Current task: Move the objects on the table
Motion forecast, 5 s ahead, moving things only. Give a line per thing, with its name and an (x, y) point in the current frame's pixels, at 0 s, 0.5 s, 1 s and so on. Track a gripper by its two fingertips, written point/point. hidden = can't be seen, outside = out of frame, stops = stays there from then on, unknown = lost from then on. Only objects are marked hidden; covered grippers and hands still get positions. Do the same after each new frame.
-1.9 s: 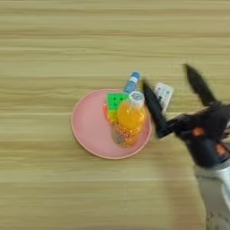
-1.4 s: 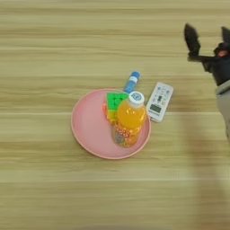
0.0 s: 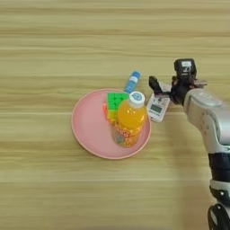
white remote control: (160, 102) (159, 102) (162, 102) (169, 101) (183, 101) (199, 100) (208, 100) hidden (210, 101) stops
black robot gripper: (150, 76)/(181, 79) (146, 92)/(175, 94) (150, 98)/(175, 99) (159, 97)/(178, 97) (170, 95)/(191, 94) (181, 91)/(206, 91) (177, 78)/(206, 77) (147, 59)/(179, 57) (124, 73)/(153, 71) (120, 76)/(146, 76) (124, 78)/(144, 79)

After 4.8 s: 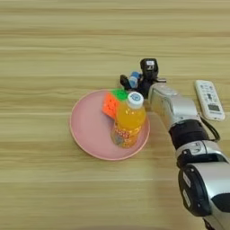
blue glue stick: (131, 85) (135, 86) (144, 87) (162, 91) (181, 100) (178, 104) (156, 103) (147, 103) (144, 102) stops
black robot gripper: (121, 75)/(145, 76) (127, 83)/(143, 83) (137, 85)/(150, 85) (155, 91)/(167, 91) (172, 102)/(185, 101) (171, 78)/(191, 79) (157, 48)/(184, 39) (135, 92)/(155, 63) (119, 131)/(134, 91) (118, 136)/(133, 97) (118, 138)/(133, 106)

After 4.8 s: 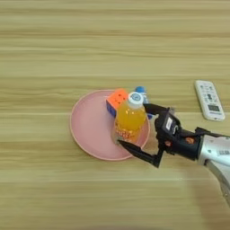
orange juice bottle: (129, 121) (128, 120) (141, 106) (163, 83) (185, 61) (188, 80) (189, 83) stops
black robot gripper: (118, 141)/(133, 105) (118, 134)/(132, 107) (131, 116)/(147, 97) (151, 91)/(172, 79) (171, 65)/(197, 60) (174, 82)/(199, 80) (171, 87)/(202, 85) (177, 71)/(214, 69) (183, 56)/(226, 54) (153, 67)/(192, 54) (115, 85)/(147, 59)

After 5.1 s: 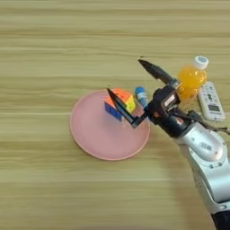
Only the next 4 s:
Rubik's cube: (120, 103) (120, 103) (120, 103) (120, 103) (120, 103) (120, 103) (119, 102) (113, 106) (107, 122)
black robot gripper: (107, 88)/(138, 60) (105, 102)/(133, 76) (104, 109)/(130, 85) (104, 110)/(130, 86) (104, 111)/(130, 88) (106, 110)/(130, 91) (109, 107)/(129, 93) (105, 112)/(125, 96) (100, 131)/(118, 110)

